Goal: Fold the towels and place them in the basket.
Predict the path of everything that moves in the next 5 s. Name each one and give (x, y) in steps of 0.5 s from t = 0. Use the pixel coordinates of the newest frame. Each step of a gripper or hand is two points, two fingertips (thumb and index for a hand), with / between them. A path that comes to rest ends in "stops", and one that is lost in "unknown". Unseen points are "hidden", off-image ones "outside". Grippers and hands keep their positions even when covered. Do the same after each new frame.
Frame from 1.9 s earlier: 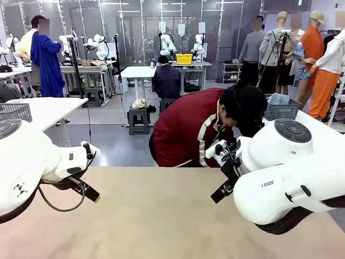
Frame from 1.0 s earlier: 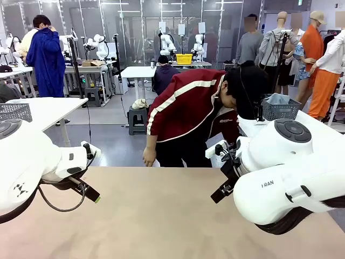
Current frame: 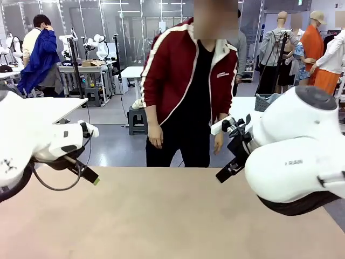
gray perforated basket: (278, 107) (278, 107) (278, 107) (278, 107) (278, 107) (278, 107) (278, 107) (278, 107) (276, 107) (272, 107) (268, 107)
light blue towel: (278, 101) (278, 101) (278, 101) (278, 101) (278, 101) (278, 101) (278, 101) (278, 101) (276, 101) (273, 100) (270, 100)
hand on the left: (162, 141)/(161, 148) (175, 124)/(175, 130) (187, 106)/(189, 111) (201, 109)/(201, 116) (213, 114)/(210, 122) (220, 114)/(218, 122) (227, 114)/(225, 121) (251, 113)/(249, 119) (267, 110)/(266, 116) (270, 104)/(271, 111) (273, 98)/(275, 105)
hand on the right: (215, 148)/(216, 155) (202, 148)/(203, 155) (188, 148)/(190, 154) (197, 136)/(198, 142) (208, 122)/(209, 127) (213, 110)/(215, 116) (218, 98)/(220, 104) outside outside outside outside
robot's left gripper: (96, 182)/(78, 171) (87, 161)/(69, 151) (54, 147)/(37, 137) (49, 149)/(31, 139) (45, 135)/(28, 125) outside outside outside outside outside outside
robot's right gripper: (239, 166)/(219, 179) (260, 150)/(238, 164) (285, 140)/(261, 152) (287, 139)/(264, 151) (291, 127)/(267, 139) (344, 65)/(319, 78) outside outside outside outside outside

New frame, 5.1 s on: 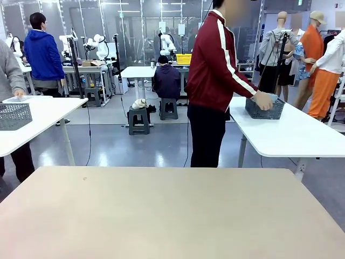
gray perforated basket: (265, 107) (254, 91) (258, 83) (264, 77) (272, 77) (276, 94) (279, 116) (301, 127) (315, 130) stops
light blue towel: (267, 100) (254, 84) (252, 79) (253, 89) (250, 102) (250, 101) (250, 101) hidden (250, 101) stops
gray towel: hidden hidden hidden hidden (244, 90) (239, 97) hidden hidden hidden hidden (237, 97)
hand on the left: (270, 99)/(272, 106) (260, 84)/(263, 90) (262, 79)/(264, 83) (267, 73)/(270, 76) (275, 73)/(278, 77) (280, 87)/(283, 93) (285, 106)/(290, 114) (265, 133)/(268, 140) (219, 154)/(217, 160) (230, 147)/(227, 153) (241, 140)/(237, 146)
hand on the right: outside outside outside outside outside (263, 74)/(266, 77) outside outside (287, 111)/(295, 113) (268, 103)/(274, 105) (248, 95)/(253, 97)

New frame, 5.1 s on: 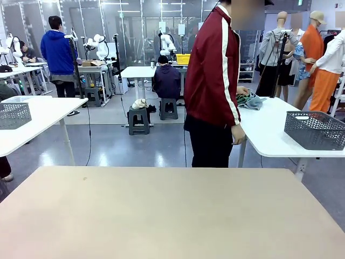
light blue towel: (250, 101) (254, 97) (259, 94) (240, 112) (220, 126) (186, 132) (169, 142) (166, 172) (163, 201) (162, 219) (162, 219)
hand on the left: (243, 139)/(239, 144) (247, 126)/(244, 132) (248, 109)/(247, 115) (243, 96)/(245, 100) (211, 101)/(213, 105) (163, 106)/(165, 112) (135, 112)/(135, 119) (133, 136)/(133, 144) (131, 160)/(130, 169) (141, 169)/(140, 178) (168, 156)/(167, 163)
hand on the right: (244, 94)/(249, 95) (257, 87)/(260, 85) (255, 71)/(259, 65) (241, 82)/(250, 78) (225, 98)/(233, 104) (208, 105)/(207, 113) (199, 110)/(199, 117) (199, 135)/(202, 144) (199, 160)/(204, 170) (200, 167)/(206, 177) (202, 147)/(206, 153)
robot's right gripper: outside outside outside outside outside outside outside outside outside outside (338, 57)/outside

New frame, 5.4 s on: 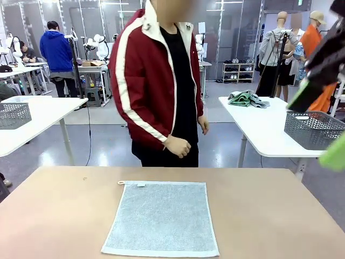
gray towel: (237, 97) (237, 97) (237, 97) (239, 88) (241, 80) (243, 76) (245, 84) (265, 80) (277, 94) (258, 116) (253, 115)
hand on the left: (189, 145)/(189, 151) (209, 138)/(206, 145) (217, 134)/(215, 141) outside outside outside (246, 76)/(250, 78) (271, 65)/(275, 68) (276, 77)/(278, 82) (254, 113)/(254, 119) (260, 109)/(260, 114)
hand on the right: (203, 131)/(205, 134) (213, 108)/(218, 110) (226, 92)/(233, 92) (231, 82)/(237, 82) (236, 72)/(240, 71) (240, 66)/(244, 65) (245, 69)/(250, 68) (260, 60)/(264, 58) (263, 65)/(267, 63) outside outside
robot's left gripper: outside outside outside outside/(9, 160) outside/(76, 220) outside/(74, 247) outside/(81, 241) outside/(82, 241) outside/(90, 239) outside/(106, 245) outside/(114, 239)
robot's right gripper: (292, 119)/(324, 166) (298, 165)/(343, 220) (294, 161)/(337, 214) (276, 171)/(313, 221) (241, 231)/outside (234, 258)/outside (224, 252)/outside (224, 251)/outside (217, 248)/outside (209, 249)/outside (208, 248)/outside

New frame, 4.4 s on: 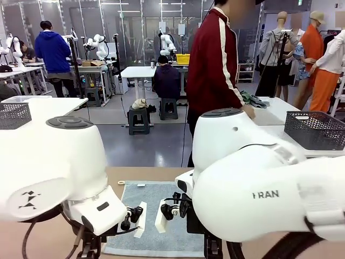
gray towel: (260, 116) (252, 115) (254, 115) (255, 114) (256, 115) (256, 117) (253, 111) (251, 109) (250, 113) (249, 117) (253, 120)
hand on the left: (253, 114)/(253, 120) (257, 109)/(256, 114) (273, 108)/(274, 114) (276, 111)/(276, 116) (275, 115)/(279, 120) (264, 114)/(268, 120) (250, 110)/(252, 117) (247, 111)/(248, 117) (251, 112)/(250, 119) (254, 114)/(253, 120) (264, 117)/(266, 121)
robot's left gripper: outside/(104, 244) outside/(113, 240) outside/(116, 241) outside/(112, 241) outside/(111, 242) outside/(111, 242) outside/(111, 243) outside/(110, 246) outside/(111, 248) (107, 258)/(111, 246) (108, 251)/(109, 250)
robot's right gripper: (209, 249)/outside (209, 249)/outside (208, 244)/outside (210, 244)/outside (213, 248)/outside (213, 248)/outside (212, 249)/outside (212, 249)/outside (211, 249)/outside (211, 251)/outside (210, 253)/(210, 257)

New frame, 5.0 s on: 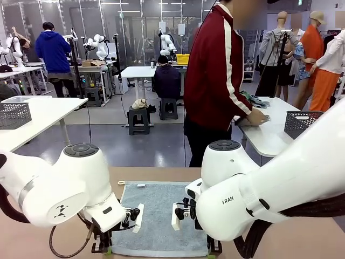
light blue towel: (162, 219) (162, 218) (162, 218) (161, 217) (161, 207) (161, 203) (161, 202) (161, 202) (162, 200) (162, 198) (163, 195)
gray towel: (253, 120) (274, 132) (275, 138) (278, 139) hidden hidden hidden hidden hidden hidden hidden
hand on the left: (264, 117)/(266, 121) (285, 131)/(289, 135) (287, 137)/(291, 142) (253, 138)/(254, 144) outside outside outside outside outside outside outside
robot's left gripper: (108, 251)/(109, 250) (108, 250)/(108, 249) (108, 250)/(108, 249) (109, 246)/(109, 245) (109, 218)/(109, 217) (108, 208)/(108, 207) (108, 209)/(109, 208) (111, 205)/(111, 204) (120, 185)/(120, 185) (125, 173)/(126, 172) (128, 171)/(128, 171)
robot's right gripper: (210, 253)/(210, 257) (209, 253)/(209, 254) (209, 253)/(209, 254) (208, 248)/(208, 249) (209, 222)/(209, 223) (208, 210)/(208, 211) (208, 211)/(208, 212) (207, 207)/(207, 208) (201, 187)/(201, 188) (195, 173)/(195, 174) (192, 172)/(192, 172)

